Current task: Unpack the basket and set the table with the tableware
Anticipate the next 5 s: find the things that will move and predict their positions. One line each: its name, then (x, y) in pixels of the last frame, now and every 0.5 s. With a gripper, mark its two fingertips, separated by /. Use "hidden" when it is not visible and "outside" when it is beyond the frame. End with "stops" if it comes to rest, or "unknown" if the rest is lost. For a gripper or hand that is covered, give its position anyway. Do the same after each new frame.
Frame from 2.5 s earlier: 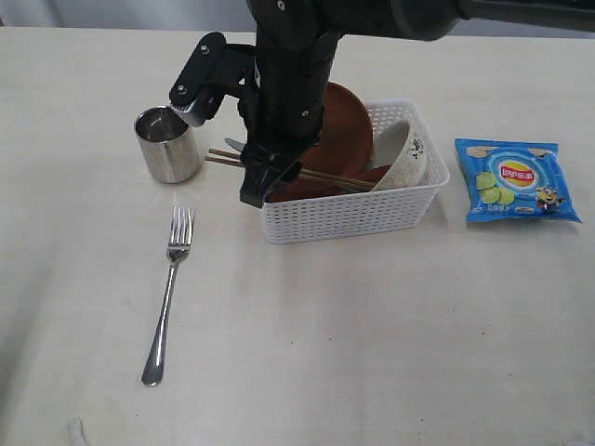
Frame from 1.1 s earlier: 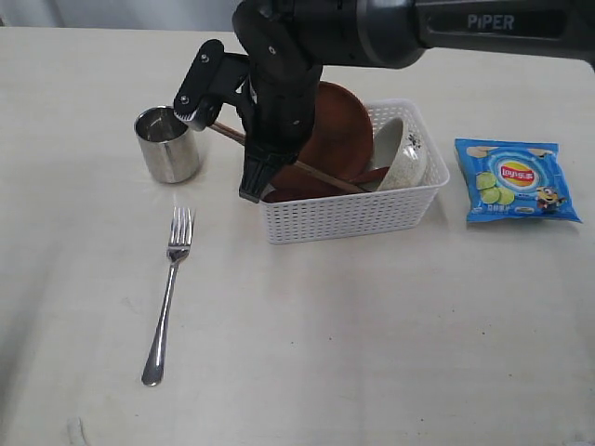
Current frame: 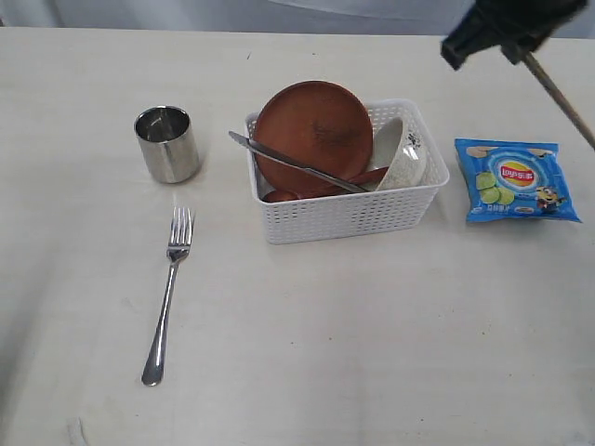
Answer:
wooden chopsticks: (560, 98) (571, 152) (582, 207) (588, 229) (587, 211) stops
steel table knife: (297, 165) (297, 165) (297, 165) (297, 165) (297, 165) (297, 165) (297, 165) (297, 165) (299, 165) (301, 165) (308, 146)
robot's right gripper: (507, 55)/(521, 45) outside (591, 229)/outside (581, 218)/(587, 219) (578, 203)/outside (569, 115)/outside (369, 101)/(402, 79) (289, 172)/(312, 140) (277, 177)/(299, 145) (289, 176)/(310, 146) (301, 160)/(302, 158)

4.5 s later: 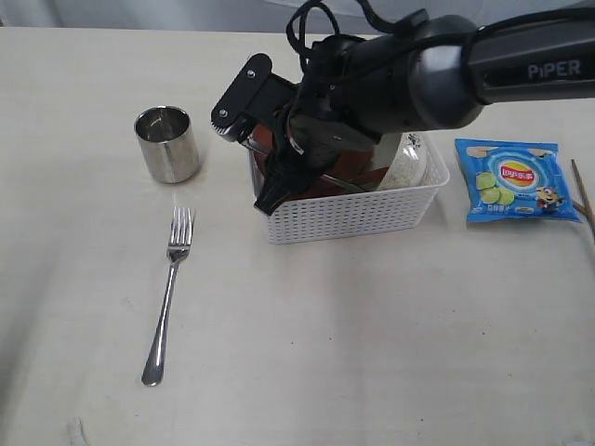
steel table knife: (301, 165) (308, 146) (332, 70) (206, 174) (142, 242) (133, 265) (124, 289) (125, 292) (129, 291) (132, 290) (134, 291)
robot's right gripper: (289, 176)/(310, 146) (301, 160)/(302, 158) (303, 57)/(305, 55) (200, 146)/(203, 146) (118, 268)/(121, 268) (99, 276)/(101, 276) (120, 265)/(122, 266) (124, 257)/(127, 257) (131, 262)/(133, 262) (127, 262)/(136, 262) (101, 256)/(133, 258)

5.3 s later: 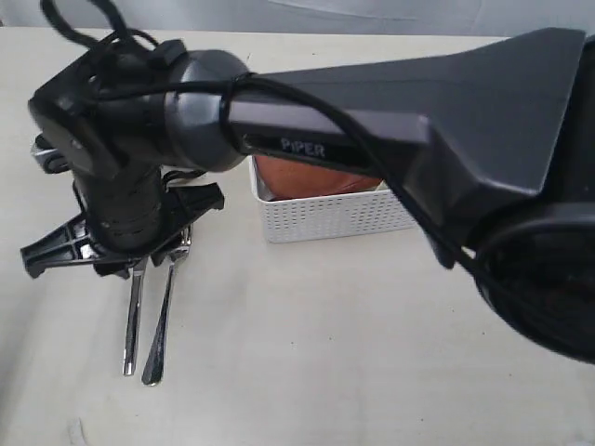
steel table knife: (136, 292) (134, 292) (133, 292) (135, 291) (137, 290) (137, 290) (137, 290) (137, 290) (139, 290) (146, 290) (148, 289)
robot's right gripper: (123, 269)/(156, 256) (109, 302)/(150, 285) (111, 309)/(151, 292) (122, 305)/(147, 294) (95, 277)/(118, 269) (79, 243)/(79, 243) (138, 212)/(138, 212) (105, 237)/(105, 237) (123, 234)/(123, 234) (149, 229)/(149, 229) (145, 189)/(145, 189)

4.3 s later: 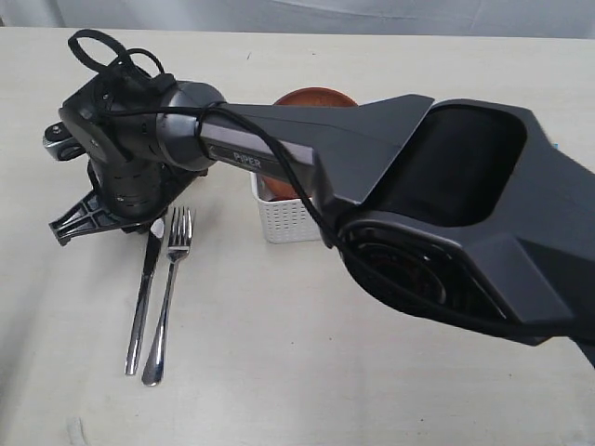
white ceramic bowl: hidden hidden (387, 162) (387, 162) (388, 167) (387, 174) (390, 172) (409, 154) (431, 132) (441, 115) (445, 102)
brown wooden spoon: hidden hidden (328, 193) (330, 193) (334, 196) (338, 202) (349, 204) (382, 214) (406, 195) (413, 188) (415, 187)
round brown plate: (314, 144) (314, 144) (314, 144) (314, 144) (316, 146) (322, 152) (323, 158) (335, 176) (355, 167) (361, 163) (364, 163)
white perforated plastic basket: (346, 172) (346, 172) (346, 172) (346, 172) (349, 174) (356, 181) (360, 192) (372, 192) (390, 181) (396, 177) (398, 177)
robot's right gripper: (143, 230)/(143, 230) (150, 227)/(150, 227) (214, 71)/(214, 71) (379, 108)/(419, 87) (423, 158)/(466, 151) (395, 176)/(438, 168) (424, 182)/(428, 181) (433, 153)/(437, 151) (470, 126)/(474, 124) (484, 109)/(487, 107) (486, 100)/(490, 98)

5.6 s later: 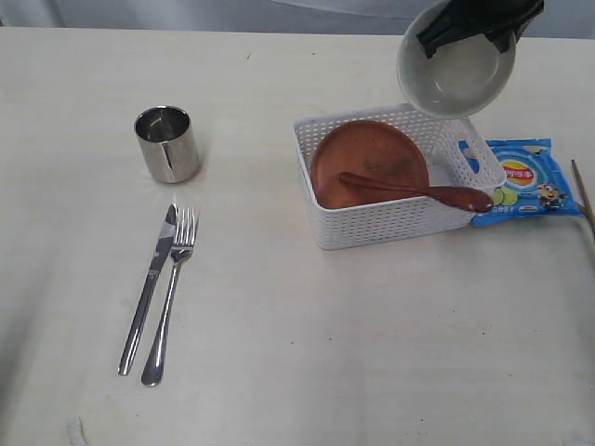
white ceramic bowl: (456, 59) (412, 80) (382, 182) (352, 324) (308, 317) (306, 312) stops
round brown plate: (370, 170) (370, 170) (370, 170) (370, 170) (370, 170) (370, 170) (370, 170) (370, 170) (372, 172) (373, 173) (344, 136)
white perforated plastic basket: (398, 177) (398, 177) (398, 177) (398, 177) (398, 177) (398, 177) (398, 177) (398, 177) (402, 178) (402, 178) (367, 142)
robot's right gripper: (501, 47)/(505, 44) (459, 62)/(464, 60) (420, 171)/(425, 170) (386, 339)/(390, 337) (353, 314)/(356, 313) (325, 299)/(360, 287) (385, 206)/(420, 182) (435, 176)/(463, 150) (427, 210)/(438, 181) (391, 202)/(412, 180) (366, 141)/(397, 132)

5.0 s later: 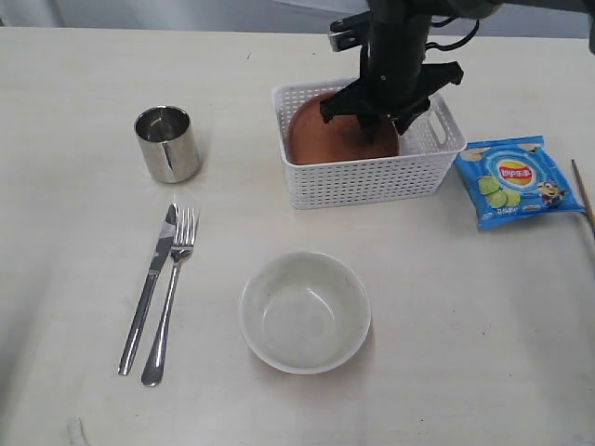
round brown plate: (344, 136) (350, 143) (355, 148) (357, 132) (358, 121) (358, 121) (358, 121) (352, 120) (339, 119) (316, 118) (307, 119)
white perforated plastic basket: (367, 142) (376, 150) (381, 155) (379, 141) (378, 131) (378, 131) (378, 131) (372, 131) (359, 131) (338, 128) (328, 127)
robot's right gripper: (366, 141)/(397, 132) (388, 181)/(399, 158) (400, 195)/(403, 189) (412, 152)/(412, 152) (400, 119)/(402, 118) (382, 123)/(418, 115) (378, 120)/(412, 110) (383, 140)/(416, 129) (388, 137)/(388, 137) (360, 131)/(360, 131) (351, 113)/(358, 112)

